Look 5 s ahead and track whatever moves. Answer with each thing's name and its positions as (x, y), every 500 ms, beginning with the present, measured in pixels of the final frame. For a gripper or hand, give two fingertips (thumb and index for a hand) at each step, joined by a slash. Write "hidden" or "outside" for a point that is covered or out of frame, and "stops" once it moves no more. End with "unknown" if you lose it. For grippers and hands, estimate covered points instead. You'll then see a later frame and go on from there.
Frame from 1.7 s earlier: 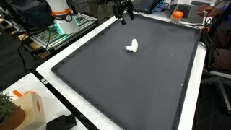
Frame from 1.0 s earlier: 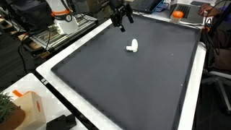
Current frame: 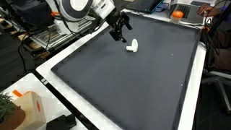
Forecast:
gripper: (126, 41)/(131, 30) (126, 43)/(131, 31) (127, 43)/(133, 32) (127, 41)/(134, 31) (128, 39)/(135, 30) (135, 33)/(141, 23) (136, 34)/(144, 25) (138, 36)/(146, 28) (135, 37)/(142, 30) (129, 41)/(136, 35) (128, 43)/(135, 36)

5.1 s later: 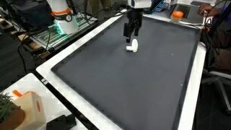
gripper: (128, 42)/(135, 36) (129, 42)/(136, 36) (128, 39)/(134, 33) (128, 39)/(133, 33) (136, 32)/(140, 25) (149, 20)/(149, 17) (148, 23)/(148, 22) (146, 24)/(144, 23) (134, 24)/(132, 19) (122, 28)/(125, 22) (117, 28)/(125, 21)

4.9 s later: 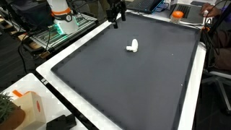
human hand: (202, 10)/(201, 13) (201, 10)/(200, 13) (200, 10)/(199, 13) (200, 10)/(198, 12) (200, 9)/(197, 12) (199, 9)/(197, 11) (199, 8)/(196, 10) (200, 9)/(197, 12) stops
gripper: (117, 28)/(124, 21) (119, 28)/(127, 20) (119, 28)/(127, 20) (122, 26)/(130, 18) (117, 25)/(122, 16) (113, 24)/(118, 15) (114, 23)/(119, 15) (114, 28)/(121, 20) (122, 35)/(128, 26) (127, 41)/(132, 34) (131, 45)/(135, 39)

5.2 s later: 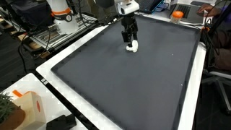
small white plush toy: (133, 47) (132, 48) (131, 50) (131, 48) (133, 42) (133, 42) (133, 46) stops
gripper: (131, 47)/(135, 40) (130, 51)/(134, 46) (132, 53)/(133, 50) (132, 51)/(133, 50) (131, 47)/(135, 41) (129, 50)/(135, 42) (128, 53)/(133, 46) (130, 49)/(135, 41) (123, 34)/(129, 25) (115, 24)/(122, 13) (112, 23)/(120, 13)

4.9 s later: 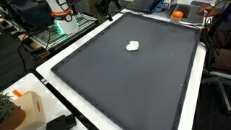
gripper: (112, 21)/(119, 10) (111, 35)/(121, 26) (113, 35)/(122, 25) (115, 33)/(120, 24) (117, 31)/(121, 23) (121, 29)/(127, 19) (122, 36)/(130, 26) (125, 38)/(134, 29) (128, 42)/(136, 34) (130, 42)/(137, 33) (137, 32)/(143, 23)

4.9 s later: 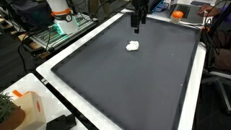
gripper: (137, 33)/(143, 24) (139, 29)/(144, 22) (143, 27)/(146, 22) (146, 26)/(147, 23) (153, 23)/(152, 21) (142, 27)/(142, 26) (138, 25)/(138, 24) (138, 25)/(138, 24) (135, 24)/(135, 24) (130, 19)/(131, 20) (129, 18)/(130, 20)

